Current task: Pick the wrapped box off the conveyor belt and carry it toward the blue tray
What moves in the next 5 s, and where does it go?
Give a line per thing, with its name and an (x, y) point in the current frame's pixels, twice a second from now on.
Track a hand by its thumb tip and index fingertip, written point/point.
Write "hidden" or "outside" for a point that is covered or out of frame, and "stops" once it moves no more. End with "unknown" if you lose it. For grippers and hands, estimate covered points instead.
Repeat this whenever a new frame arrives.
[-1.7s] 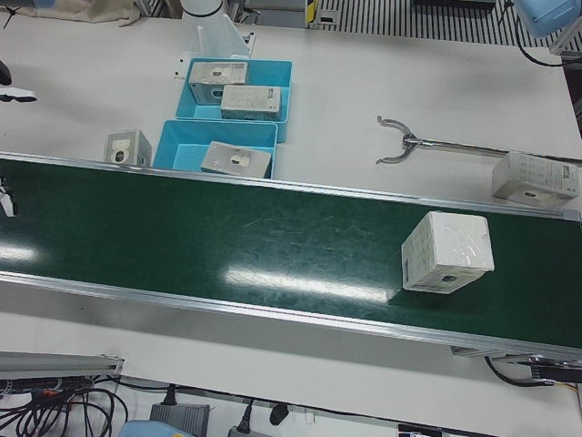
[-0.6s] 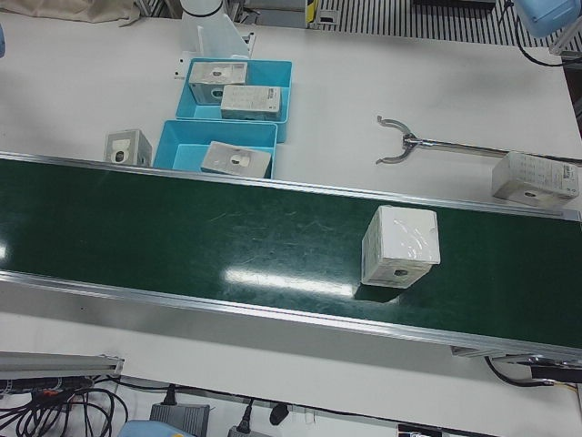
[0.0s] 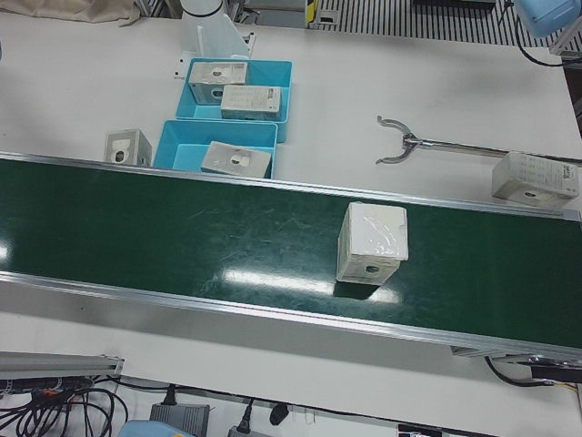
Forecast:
white plastic-wrapped box: (371, 243) (351, 241) (330, 238) (304, 235) (279, 233) (257, 230) (237, 228) (216, 225) (196, 223) (176, 220) (156, 218)

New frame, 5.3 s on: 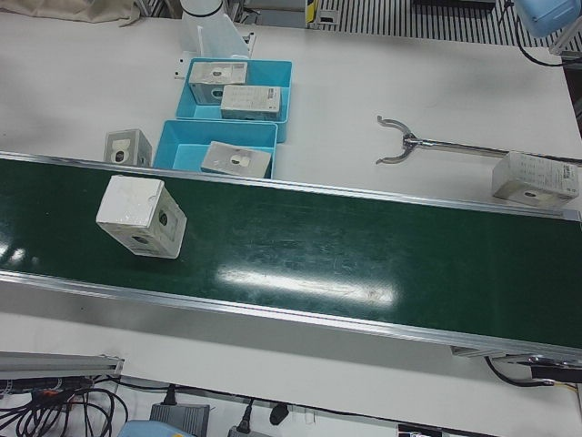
white plastic-wrapped box: (143, 217) (124, 214) (105, 212) (86, 209) (63, 207) (47, 205) (38, 196) (71, 139) (104, 82) (132, 58) (156, 64)
white box with printed text: (536, 179) hidden hidden hidden hidden hidden hidden hidden hidden hidden (577, 271)
white five-fingered robot hand: outside outside outside outside (35, 148)/(8, 244) (39, 155)/(14, 243) (45, 151)/(24, 233) (63, 91)/(54, 167) (80, 31)/(84, 101) (106, 7)/(113, 73) (141, 16)/(141, 79)

